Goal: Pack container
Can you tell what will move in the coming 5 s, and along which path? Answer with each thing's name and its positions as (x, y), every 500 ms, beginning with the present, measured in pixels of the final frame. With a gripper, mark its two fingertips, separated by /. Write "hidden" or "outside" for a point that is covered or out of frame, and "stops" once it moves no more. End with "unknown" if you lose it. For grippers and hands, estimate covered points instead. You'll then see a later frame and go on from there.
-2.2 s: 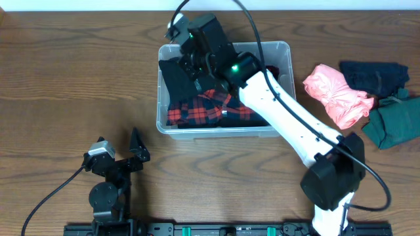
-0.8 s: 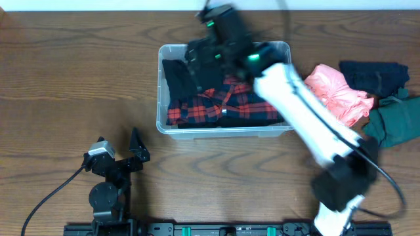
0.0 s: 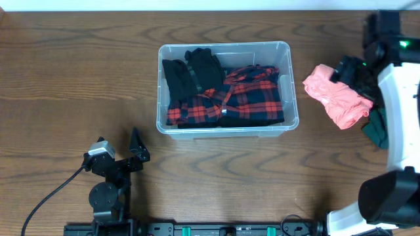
pink garment: (338, 96) (338, 96) (338, 96) (338, 96) (338, 96) (334, 91) (316, 62) (273, 45) (253, 53) (252, 58) (252, 63)
robot's right gripper: (341, 82)/(375, 100) (322, 97)/(353, 104) (316, 85)/(345, 77) (311, 91)/(336, 80) (312, 93)/(326, 86) (321, 87)/(321, 87) (333, 52)/(334, 51) (264, 46)/(265, 46) (241, 57)/(241, 57) (241, 68)/(242, 51) (230, 52)/(243, 33)

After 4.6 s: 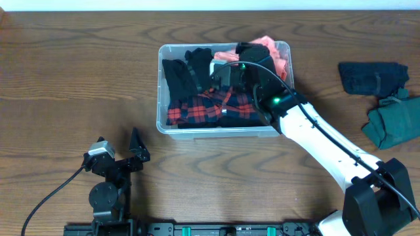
pink garment: (252, 59) (252, 64) (252, 66) stops
robot's right gripper: (238, 70)/(241, 43) (232, 44)/(240, 35) (227, 64)/(227, 64) (226, 75)/(226, 75) (260, 47)/(293, 41) (355, 74)/(388, 93) (390, 110)/(404, 137) (408, 122)/(415, 148) (398, 127)/(405, 150) (398, 126)/(405, 148) (402, 132)/(402, 132)

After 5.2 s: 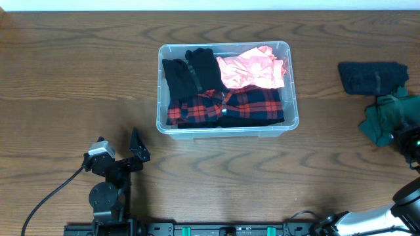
green folded garment: (392, 118) (398, 118) (343, 55) (237, 70) (192, 85) (187, 90) (184, 94) (186, 97) (188, 100) stops
robot's right gripper: (399, 132)/(399, 132) (409, 105)/(409, 105) (347, 63)/(348, 63) (242, 76)/(242, 76) (199, 90)/(199, 90) (194, 93)/(194, 93) (191, 94)/(191, 94) (192, 103)/(196, 104) (209, 102)/(226, 99) (209, 78)/(209, 78) (198, 113)/(198, 113)

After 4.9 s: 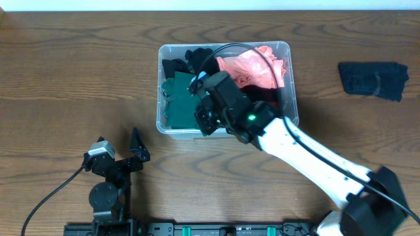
navy folded garment: (373, 80) (373, 80) (373, 80) (373, 80) (373, 80) (373, 80) (373, 80) (373, 80) (373, 80) (369, 79) (364, 78)
robot's right gripper: (198, 111)/(198, 111) (196, 115)/(196, 115) (185, 90)/(185, 90) (183, 96)/(183, 96) (181, 95)/(189, 89) (273, 36)/(310, 33) (361, 50)/(387, 71) (361, 69)/(381, 91) (358, 73)/(374, 94) (354, 80)/(364, 93) (355, 84)/(355, 84)

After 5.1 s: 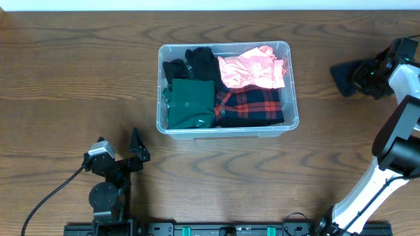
navy folded garment: (363, 78) (332, 64) (291, 67) (272, 85) (255, 93) (250, 100) (249, 101) stops
robot's right gripper: (352, 84)/(353, 84) (334, 55)/(334, 55) (277, 83)/(278, 84) (251, 88)/(252, 88) (237, 101)/(237, 101) (222, 114)/(257, 119) (227, 102)/(227, 102) (240, 104)/(240, 104) (242, 108)/(242, 108) (246, 69)/(282, 65) (314, 103)/(367, 96)

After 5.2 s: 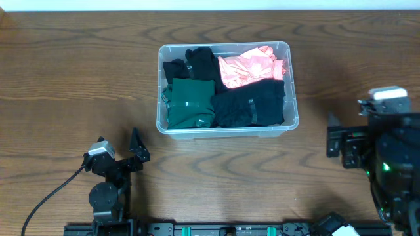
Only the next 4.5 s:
robot's right gripper: (332, 113)/(388, 109) (343, 96)/(392, 101) (314, 116)/(355, 114) (305, 129)/(342, 127) (303, 132)/(340, 130) stops

